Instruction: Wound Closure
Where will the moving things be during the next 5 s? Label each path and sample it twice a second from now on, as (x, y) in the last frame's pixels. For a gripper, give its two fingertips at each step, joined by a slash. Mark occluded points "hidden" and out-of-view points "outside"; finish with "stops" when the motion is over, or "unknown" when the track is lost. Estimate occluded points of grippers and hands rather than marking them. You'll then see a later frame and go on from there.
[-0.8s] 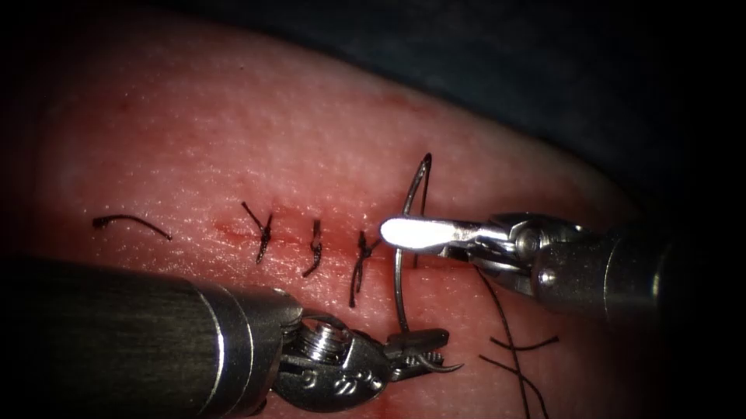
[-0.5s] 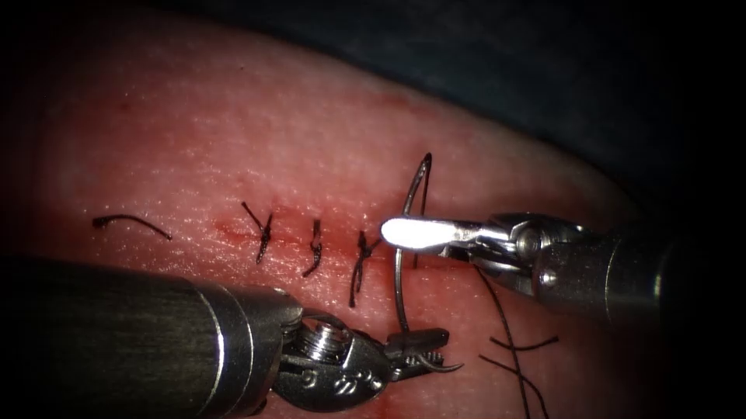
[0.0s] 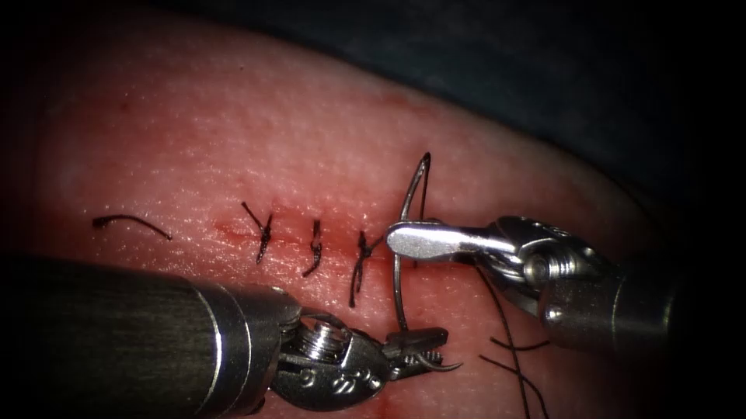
curved suture needle: (409, 268) (408, 267) (409, 268) (419, 275) (427, 280) (432, 283) (434, 283) (433, 285) (445, 280) (460, 272) (476, 258)
left gripper: (446, 334)/(442, 358) (445, 333)/(439, 357) (444, 335)/(438, 360) (452, 341)/(445, 366) (459, 347)/(452, 372) (464, 351)/(456, 375) (467, 351)/(459, 376) (465, 352)/(456, 378) (454, 341)/(448, 378) (441, 327)/(439, 377) (423, 314)/(427, 367)
right gripper: (388, 230)/(388, 241) (386, 230)/(393, 271) (415, 225)/(424, 265) (422, 220)/(430, 258) (409, 217)/(414, 253) (400, 217)/(405, 251) (398, 224)/(400, 248) (388, 232)/(389, 249) (400, 224)/(401, 238) (418, 212)/(419, 225) (441, 178)/(443, 196)

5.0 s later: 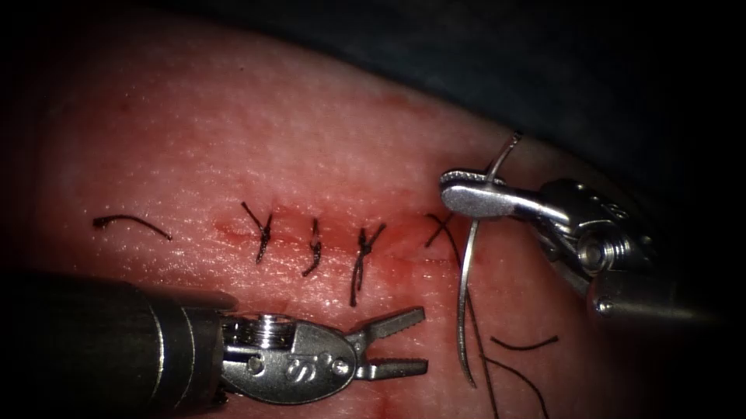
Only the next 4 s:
curved suture needle: (476, 258) (522, 230) (569, 203) (550, 230) (547, 233) (541, 237) (522, 249) (492, 265) (490, 270)
black suture thread: (467, 268) (473, 258) (478, 249) (472, 255) (471, 255) (469, 254) (458, 252) (443, 258) (438, 257)
left gripper: (423, 314)/(427, 367) (419, 322)/(421, 356) (415, 329)/(416, 345) (446, 272)/(446, 285) (441, 257)/(439, 270) (433, 243)/(429, 255) (419, 242)/(415, 250) (409, 251)/(404, 260) (397, 262)/(390, 274)
right gripper: (441, 178)/(443, 196) (495, 132)/(497, 152) (550, 85)/(550, 109) (536, 121)/(536, 145) (535, 124)/(534, 149) (530, 128)/(529, 155) (509, 140)/(507, 166) (476, 156)/(471, 183) (474, 159)/(470, 187)

